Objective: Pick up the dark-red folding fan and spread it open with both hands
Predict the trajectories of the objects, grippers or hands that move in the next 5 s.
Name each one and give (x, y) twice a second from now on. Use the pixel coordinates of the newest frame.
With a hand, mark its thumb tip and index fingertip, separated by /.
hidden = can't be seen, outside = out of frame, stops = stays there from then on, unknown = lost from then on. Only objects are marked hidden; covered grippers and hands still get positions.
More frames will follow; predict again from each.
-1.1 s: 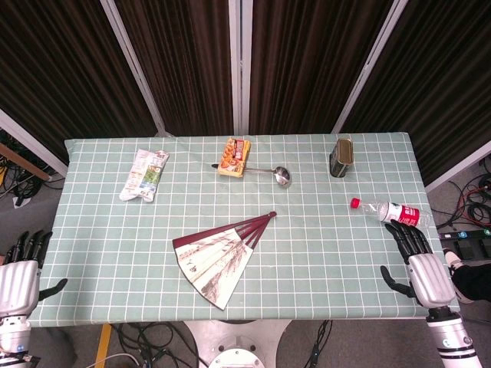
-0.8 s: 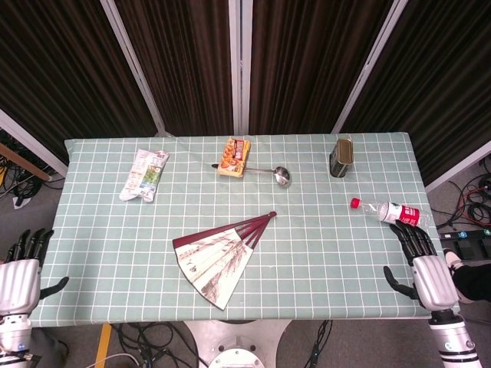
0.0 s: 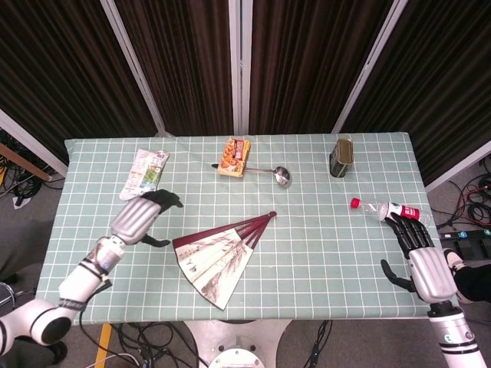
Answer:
dark-red folding fan: (219, 258) (219, 258) (219, 258) (219, 258) (220, 259) (220, 261) (219, 265) (212, 244) (197, 227) (204, 241) (207, 237)
left robot hand: (170, 242)/(183, 206) (209, 238)/(222, 209) (223, 241)/(234, 215) (227, 241)/(236, 218) (228, 241)/(235, 221) (229, 241)/(234, 226) (227, 241)/(231, 230) (215, 228)/(213, 219) (209, 225)/(205, 219) (215, 234)/(211, 228) (212, 230)/(207, 224)
right robot hand: (383, 261)/(385, 219) (389, 260)/(394, 217) (394, 260)/(399, 218) (394, 259)/(400, 216) (397, 258)/(403, 216) (400, 258)/(407, 216) (402, 258)/(410, 216) (372, 265)/(370, 221) (299, 258)/(286, 220) (256, 247)/(240, 214) (255, 226)/(240, 208)

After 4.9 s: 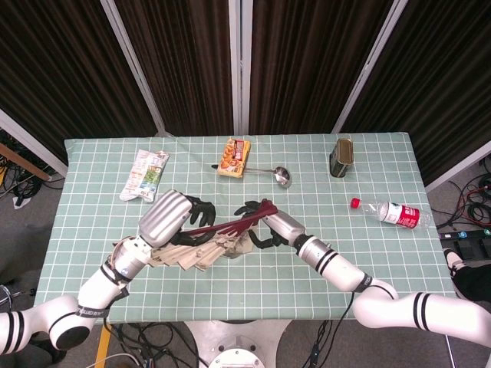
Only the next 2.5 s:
dark-red folding fan: (204, 241) (219, 219) (241, 202) (249, 203) (255, 218) (253, 234)
left robot hand: (215, 232)/(210, 225) (200, 222)/(196, 216) (196, 216)/(201, 204) (202, 223)/(209, 217) (211, 240)/(222, 229) (216, 249)/(231, 233)
right robot hand: (250, 232)/(235, 213) (272, 205)/(262, 187) (298, 193)/(292, 182) (305, 204)/(298, 190) (311, 221)/(302, 202) (315, 232)/(304, 204)

